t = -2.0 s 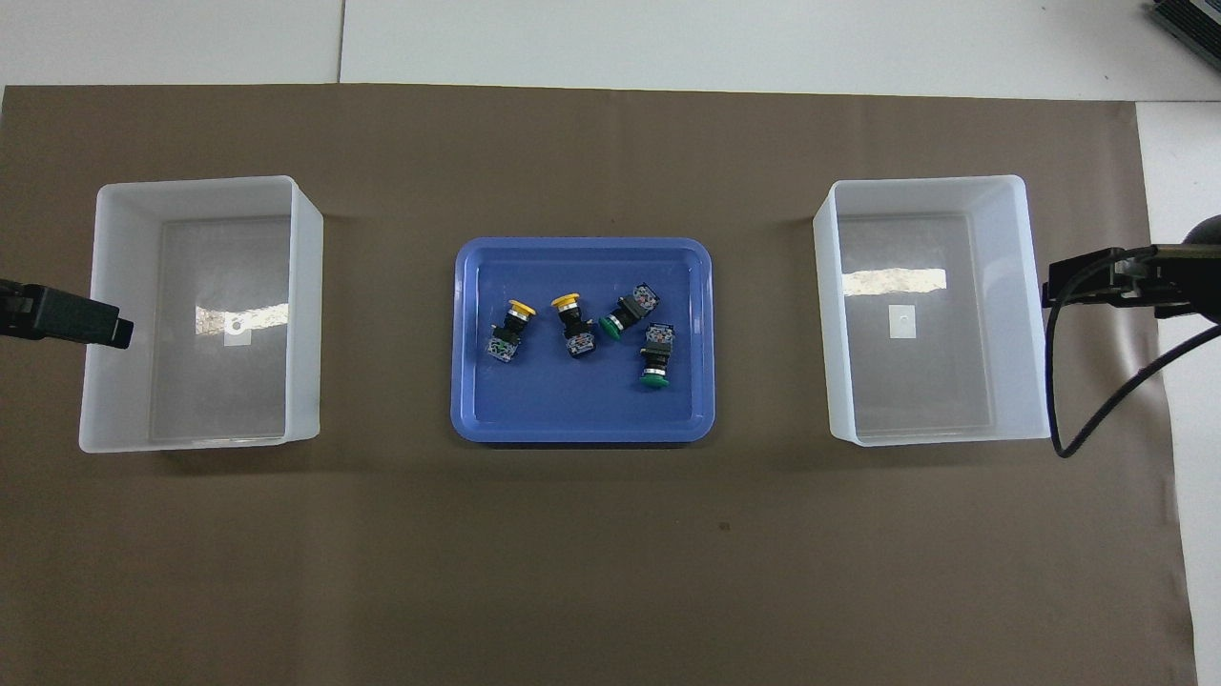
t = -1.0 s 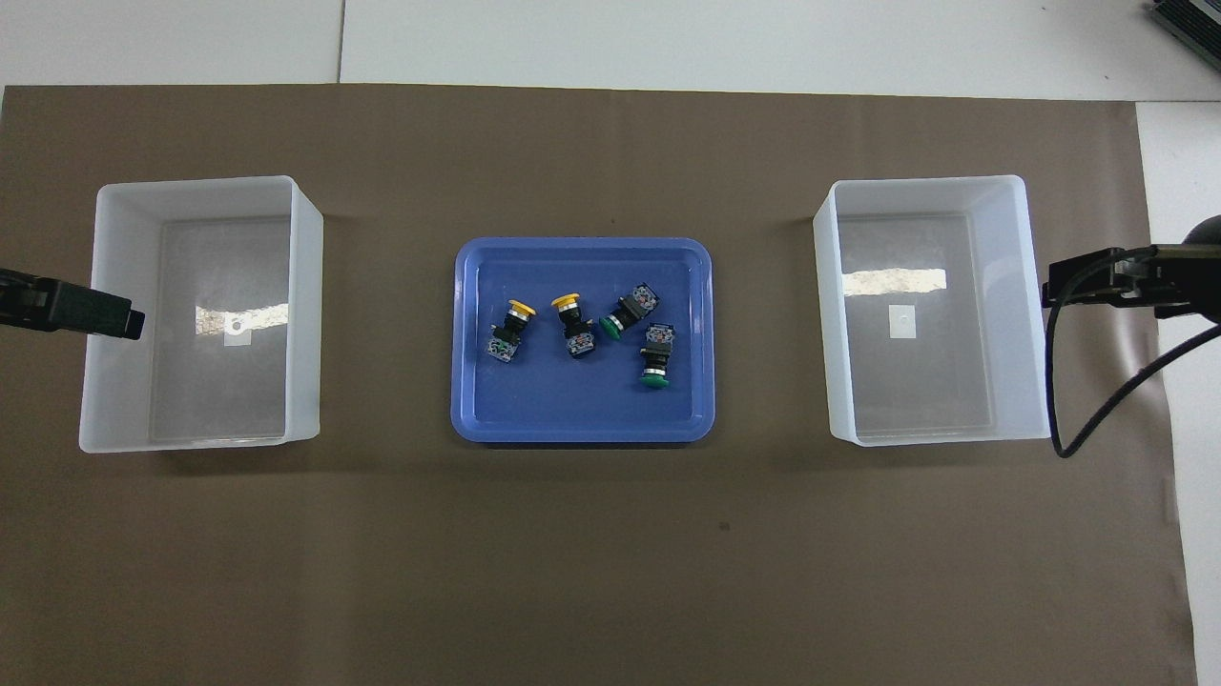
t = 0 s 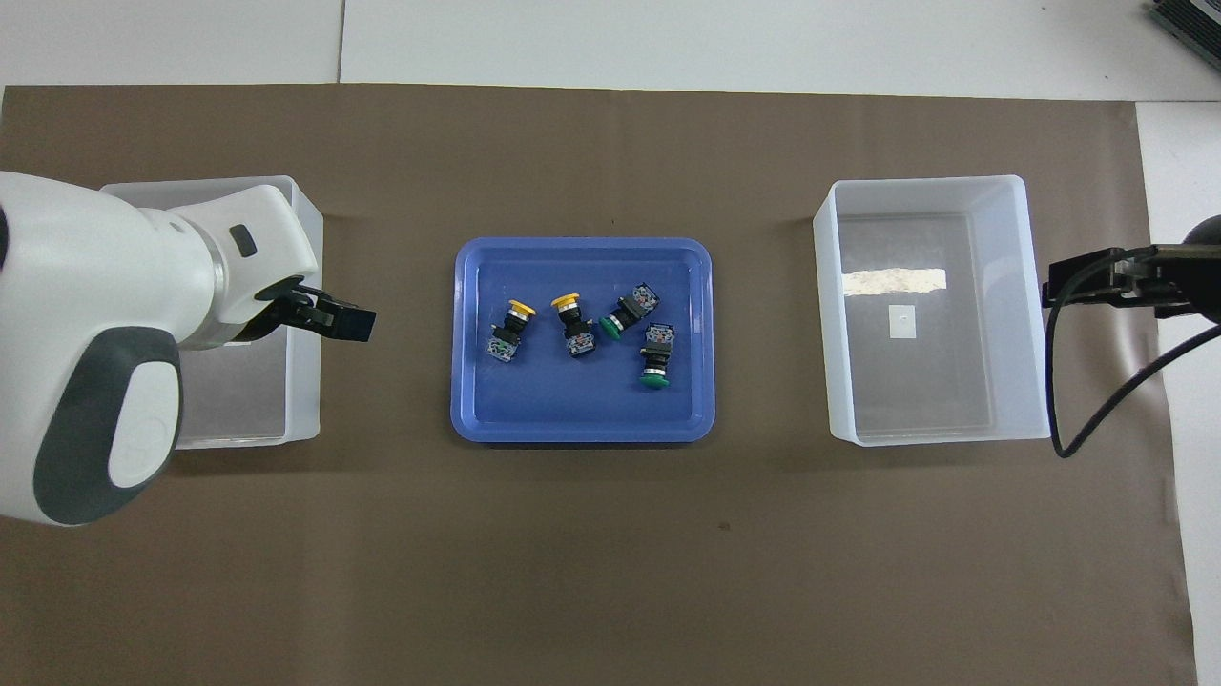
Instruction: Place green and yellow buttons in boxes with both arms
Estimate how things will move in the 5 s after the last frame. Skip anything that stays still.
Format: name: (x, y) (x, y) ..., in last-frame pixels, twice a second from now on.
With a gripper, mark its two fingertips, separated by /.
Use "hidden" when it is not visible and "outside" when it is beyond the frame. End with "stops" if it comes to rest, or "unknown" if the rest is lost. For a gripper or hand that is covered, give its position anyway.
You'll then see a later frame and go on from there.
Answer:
yellow button: (511, 330) (511, 330) (511, 330) hidden hidden (530, 337) (424, 276) (304, 228) (210, 224) (192, 243) (217, 256)
robot's left gripper: (354, 313)/(269, 286) (484, 320)/(411, 295) (517, 320)/(452, 295) (538, 334)/(477, 309) (531, 342)/(497, 327) (523, 329)/(493, 317) (431, 277)/(396, 268) (298, 222)/(260, 221) (209, 225)/(170, 225) (213, 257)/(177, 255) (242, 263)/(209, 265)
robot's right gripper: (1159, 303)/(1053, 294) (1159, 303)/(1053, 294) (1159, 303)/(1053, 294) (1159, 303)/(1053, 294) (1159, 303)/(1053, 294) (1159, 303)/(1053, 294) (1159, 303)/(1053, 294) (1159, 304)/(1053, 296) (1127, 311)/(1022, 306) (854, 311)/(769, 305) (706, 342)/(636, 338)

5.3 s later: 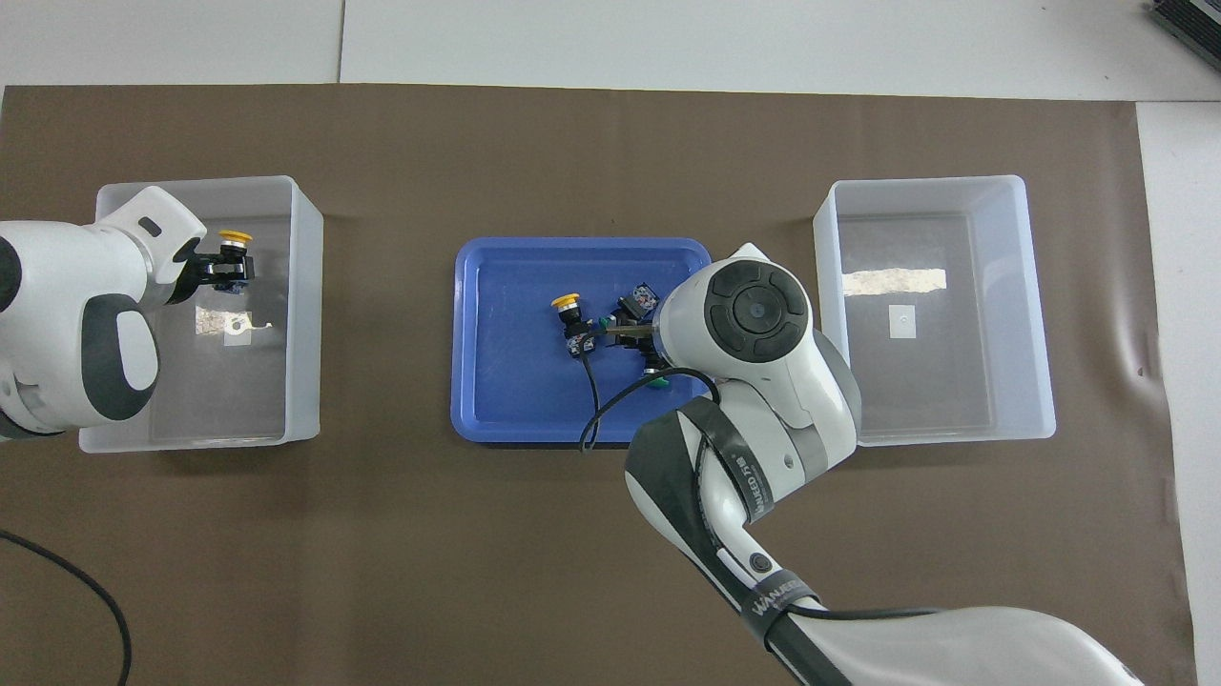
yellow button: (574, 326) (574, 326) (574, 326) (574, 326) (574, 326) (574, 326) (573, 326) (534, 315) (439, 285) (350, 258) (238, 244)
green button: (656, 354) hidden (689, 326) (845, 291) (943, 276) (932, 279) (923, 280) (921, 280) hidden (921, 280) (921, 280)
robot's left gripper: (249, 257)/(217, 260) (260, 238)/(192, 243) (237, 231)/(157, 232) (367, 251)/(288, 249) (505, 289)/(431, 294) (589, 320)/(524, 328) (587, 319)/(537, 331) (569, 320)/(541, 328) (421, 272)/(389, 281) (277, 236)/(243, 241) (205, 249)/(171, 252)
robot's right gripper: (695, 350)/(629, 349) (673, 359)/(641, 359) (707, 333)/(676, 331) (917, 264)/(883, 266) (953, 286)/(922, 288) (941, 279)/(912, 281) (980, 260)/(910, 264) (909, 254)/(832, 245) (769, 283)/(700, 257) (690, 302)/(626, 278) (668, 313)/(605, 293)

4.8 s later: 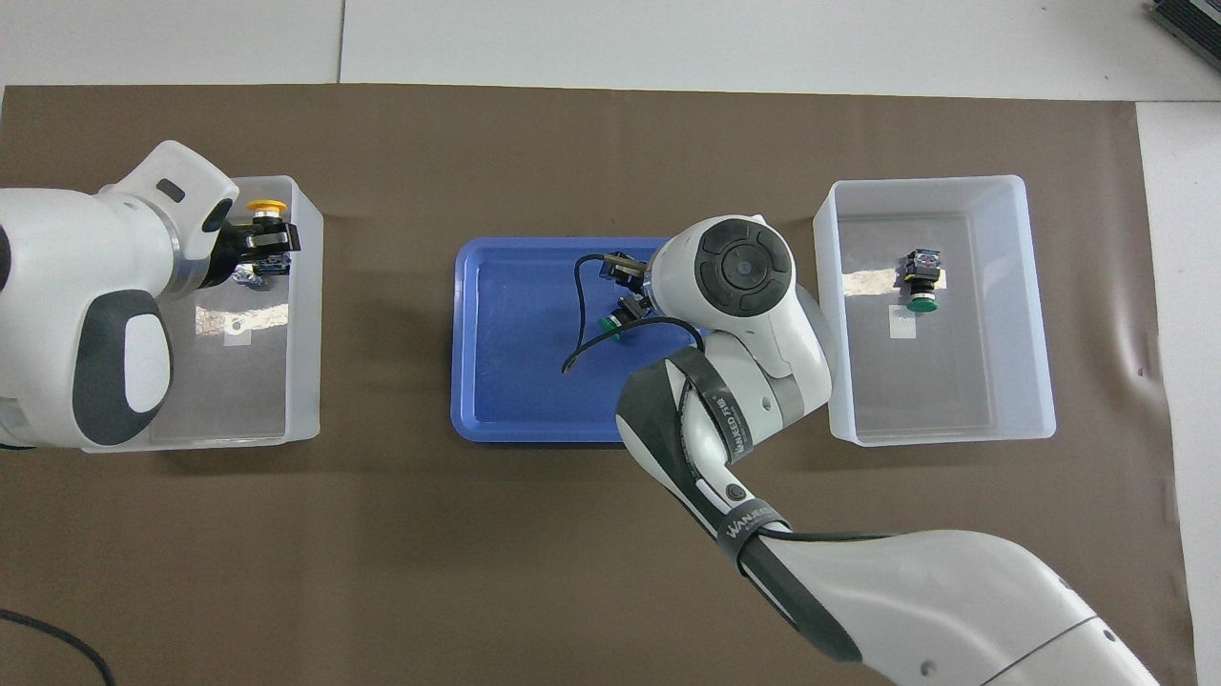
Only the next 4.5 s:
yellow button: (269, 236) (196, 256) (201, 260) stops
green button: (630, 311) (632, 312) (682, 307) (843, 284) (922, 319) (907, 342) (891, 347) stops
robot's left gripper: (204, 239)/(169, 243) (214, 261)/(182, 262) (209, 256)/(178, 258) (226, 244)/(171, 250) (217, 233)/(144, 234) (241, 264)/(161, 256) (198, 299)/(105, 284) (129, 281)/(21, 263) (129, 305)/(18, 297) (130, 328)/(19, 319)
robot's right gripper: (670, 313)/(606, 293) (660, 313)/(609, 297) (693, 302)/(658, 295) (873, 277)/(832, 274) (942, 311)/(906, 315) (940, 329)/(883, 335) (994, 291)/(915, 289) (1113, 293)/(1014, 285) (1186, 306)/(1078, 292) (1175, 309)/(1068, 296)

